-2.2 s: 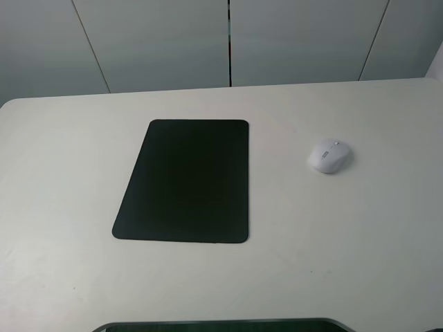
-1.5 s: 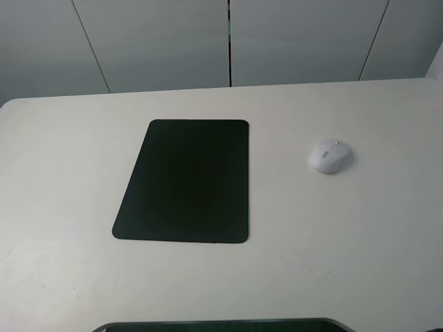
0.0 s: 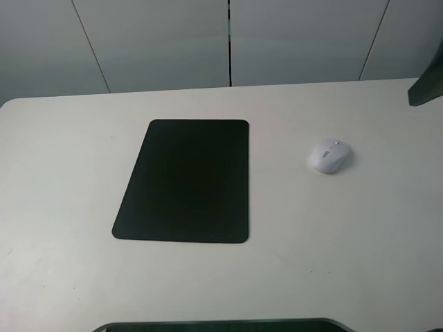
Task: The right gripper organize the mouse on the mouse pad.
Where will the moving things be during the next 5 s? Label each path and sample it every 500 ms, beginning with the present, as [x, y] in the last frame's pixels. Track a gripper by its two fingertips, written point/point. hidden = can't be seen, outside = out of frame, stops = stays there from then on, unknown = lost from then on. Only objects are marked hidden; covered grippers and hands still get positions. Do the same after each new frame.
white computer mouse: [331, 156] [331, 156] [331, 156] [331, 156] [331, 156] [331, 156] [331, 156] [330, 156] [329, 156] [329, 151] [332, 137]
right gripper: [411, 104]/[442, 122] [345, 98]/[409, 114] [309, 133]/[366, 150] [299, 136]/[352, 157] [301, 139]/[353, 160] [304, 143]/[353, 163] [306, 146]/[352, 165] [308, 148]/[347, 165] [310, 151]/[343, 165] [311, 148]/[342, 159] [313, 137]/[346, 143]

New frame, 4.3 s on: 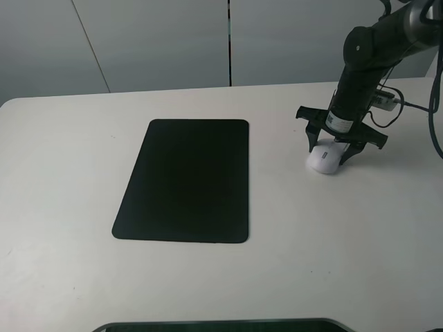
white computer mouse: [328, 156] [331, 142] [333, 129] [328, 121] [294, 119] [244, 116] [214, 132] [205, 153] [200, 164] [197, 169] [196, 169]
right gripper: [311, 152]/[341, 165] [313, 141]/[345, 149] [314, 130]/[349, 133] [308, 125]/[342, 121] [272, 126]/[301, 113] [224, 125]/[249, 108] [195, 141]/[219, 123] [189, 163]/[212, 143] [185, 175]/[208, 154] [179, 181]/[210, 155] [176, 179]/[211, 150]

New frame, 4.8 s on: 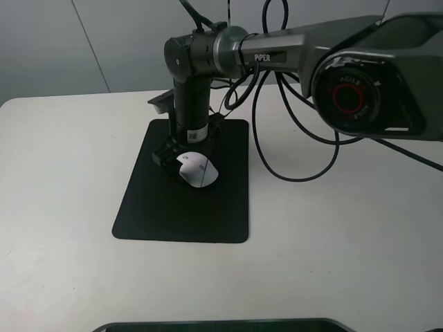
right gripper: [176, 182]/[211, 153] [175, 177]/[210, 148] [179, 126]/[218, 96] [218, 81]/[263, 52] [330, 80]/[372, 56] [407, 80]/[442, 61] outside outside outside outside outside

